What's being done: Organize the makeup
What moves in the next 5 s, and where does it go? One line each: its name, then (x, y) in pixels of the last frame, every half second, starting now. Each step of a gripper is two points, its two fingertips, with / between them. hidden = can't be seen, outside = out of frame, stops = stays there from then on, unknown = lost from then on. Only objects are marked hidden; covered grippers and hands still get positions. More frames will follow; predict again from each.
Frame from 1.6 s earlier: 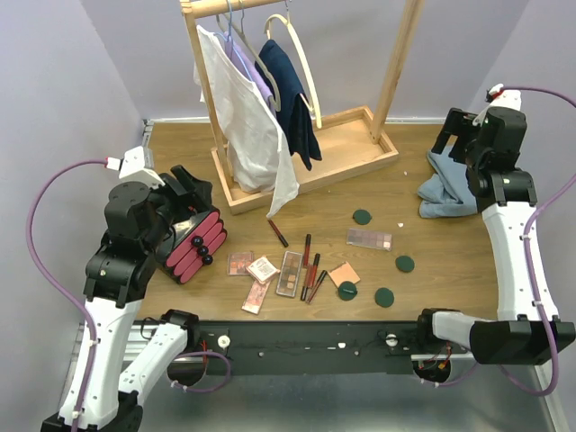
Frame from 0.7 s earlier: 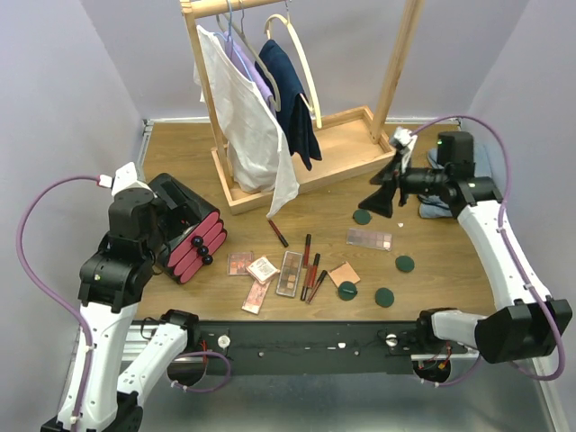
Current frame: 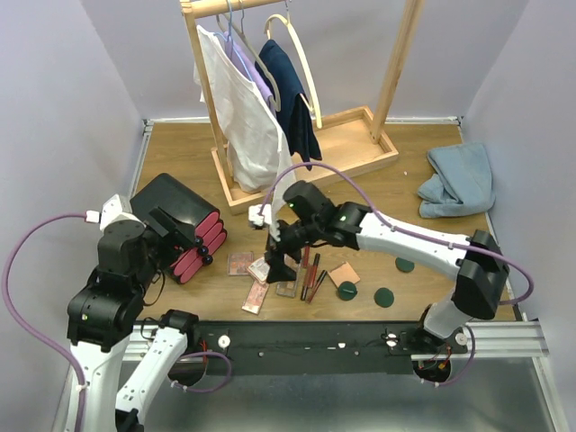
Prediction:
pink drawer with black knob: (178, 229) (178, 229) (178, 229) (178, 229) (184, 232) (193, 239) (195, 240) (200, 242) stops
robot's left gripper: (166, 245)/(192, 225) (158, 254)/(183, 234) (147, 258)/(172, 236) (146, 260)/(170, 238) (148, 262)/(172, 240) (159, 264)/(183, 243) (167, 252)/(193, 234) (197, 224)/(221, 215) (241, 230)/(267, 230) (240, 225)/(268, 221) (238, 229)/(265, 224)
robot's right gripper: (266, 280)/(266, 251) (210, 246)/(226, 227) (198, 244)/(214, 234) (192, 253)/(207, 245) (191, 244)/(197, 241) (218, 256)/(224, 251) (217, 260)/(234, 238) (272, 240)/(275, 211) (341, 218)/(356, 203) (356, 217)/(369, 212) (361, 218)/(363, 217)

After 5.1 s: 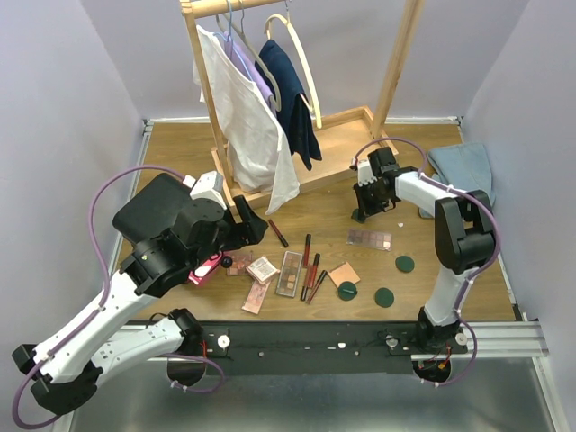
round dark green makeup puff: (359, 216) (338, 223) (330, 234) (326, 238) (290, 238) (217, 238) hidden hidden (214, 238) stops
robot's left gripper: (240, 228)/(267, 223) (275, 229)/(298, 225) (310, 234)/(326, 232) (325, 233)/(325, 233) (295, 228)/(295, 228) (218, 235)/(218, 235) (201, 232)/(201, 232) (210, 224)/(221, 219) (197, 217)/(218, 208) (201, 217)/(229, 207) (212, 210)/(239, 202)
robot's right gripper: (360, 218)/(361, 218) (339, 223)/(339, 223) (326, 238)/(326, 238) (326, 239)/(325, 239) (328, 247)/(324, 237) (330, 248)/(332, 235) (332, 246)/(335, 233) (335, 244)/(340, 231) (340, 242)/(346, 228) (358, 246)/(370, 232) (387, 244)/(399, 236)

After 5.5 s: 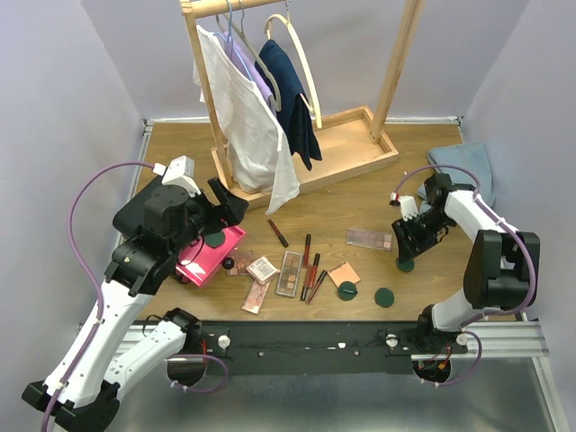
round dark green makeup puff: (405, 264) (405, 263) (400, 257) (379, 243) (355, 241) (337, 242) (327, 246) (321, 254) (318, 258) (302, 256) (257, 248)
robot's left gripper: (219, 209)/(246, 201) (224, 211)/(250, 206) (231, 225)/(256, 223) (239, 233)/(261, 236) (246, 240)/(266, 245) (272, 251)/(290, 259) (281, 248)/(299, 255) (293, 249)/(311, 255) (313, 256)/(321, 259) (311, 254)/(311, 254) (255, 248)/(255, 248)
robot's right gripper: (400, 262)/(410, 257) (404, 266)/(414, 262) (406, 263)/(406, 263) (384, 240)/(384, 240) (366, 238)/(366, 238) (338, 238)/(338, 238) (332, 244)/(332, 244) (326, 253)/(326, 253) (324, 256)/(324, 256) (331, 266)/(324, 251) (348, 245)/(360, 222)

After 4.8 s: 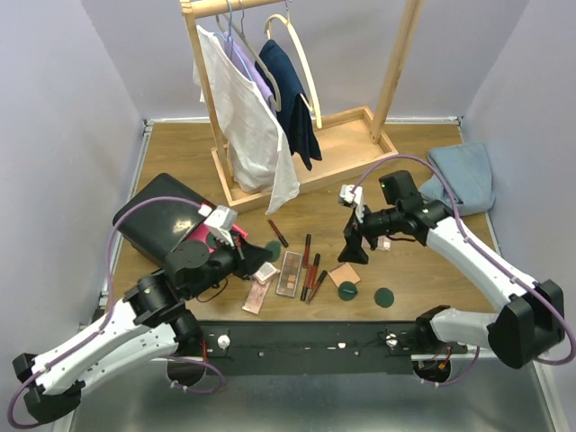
round dark green makeup puff: (272, 251) (241, 244) (229, 240) (224, 239) hidden hidden hidden hidden hidden hidden hidden
robot's left gripper: (272, 251)/(272, 251) (236, 245)/(236, 245) (229, 240)/(229, 240) (221, 233)/(221, 233) (211, 234)/(224, 233) (206, 228)/(221, 227) (207, 229)/(223, 229) (227, 232)/(239, 234) (238, 236)/(246, 238) (239, 236)/(243, 236) (239, 233)/(239, 233)
robot's right gripper: (338, 258)/(343, 234) (356, 235)/(372, 215) (358, 234)/(375, 214) (359, 233)/(376, 214) (360, 233)/(377, 214) (361, 232)/(378, 214) (361, 233)/(378, 214) (361, 239)/(376, 219) stops

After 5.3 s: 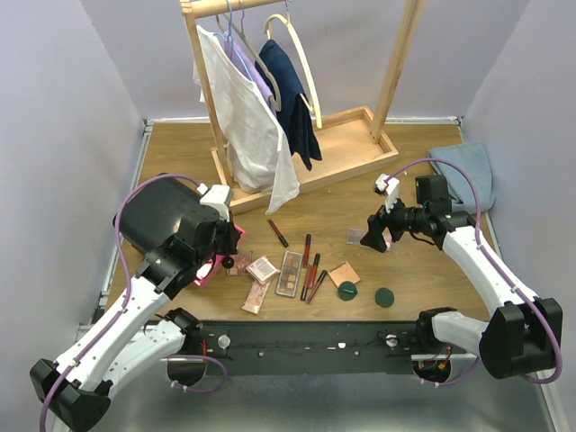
round dark green makeup puff: (384, 297) (384, 297) (384, 297) (384, 297) (384, 297) (384, 297) (384, 297) (384, 297) (384, 294) (383, 292) (371, 276)
robot's left gripper: (238, 233)/(238, 233) (232, 232)/(233, 232) (220, 229)/(223, 229) (203, 227)/(220, 225) (208, 223)/(232, 224) (215, 224)/(242, 229) (214, 224)/(243, 230) (215, 224)/(244, 230) (215, 225)/(244, 231) (216, 225)/(244, 231) (222, 226)/(249, 234)
robot's right gripper: (361, 241)/(376, 221) (361, 241)/(376, 221) (361, 241)/(376, 221) (361, 241)/(375, 221) (366, 248)/(379, 228) (381, 280)/(383, 255) (386, 295)/(382, 269) (384, 300)/(378, 277) (380, 296)/(375, 280) (377, 289)/(377, 289) (372, 278)/(372, 278)

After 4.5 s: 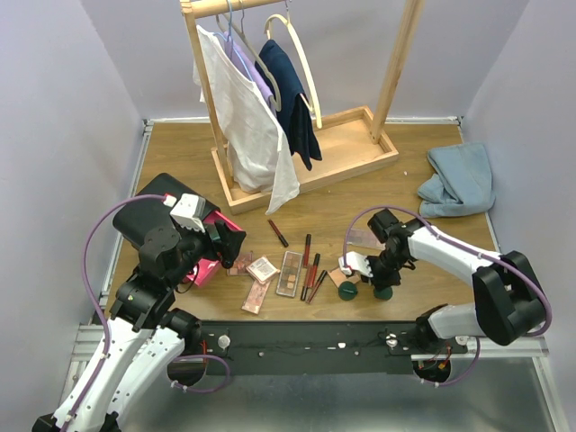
round dark green makeup puff: (383, 292) (370, 275) (357, 259) (349, 263) (347, 265) (321, 255) (278, 238) hidden hidden hidden (212, 235)
robot's left gripper: (216, 225)/(244, 231) (223, 226)/(250, 234) (255, 234)/(274, 244) (309, 261)/(325, 272) (334, 264)/(347, 271) (346, 263)/(346, 263) (302, 252)/(302, 252) (221, 224)/(221, 224) (220, 227)/(220, 227) (211, 229)/(217, 228) (200, 222)/(208, 221)
robot's right gripper: (377, 289)/(377, 289) (372, 277)/(372, 277) (355, 253)/(355, 253) (347, 255)/(347, 255) (347, 257)/(347, 257) (349, 262)/(348, 253) (354, 262)/(355, 240) (355, 260)/(357, 237) stops

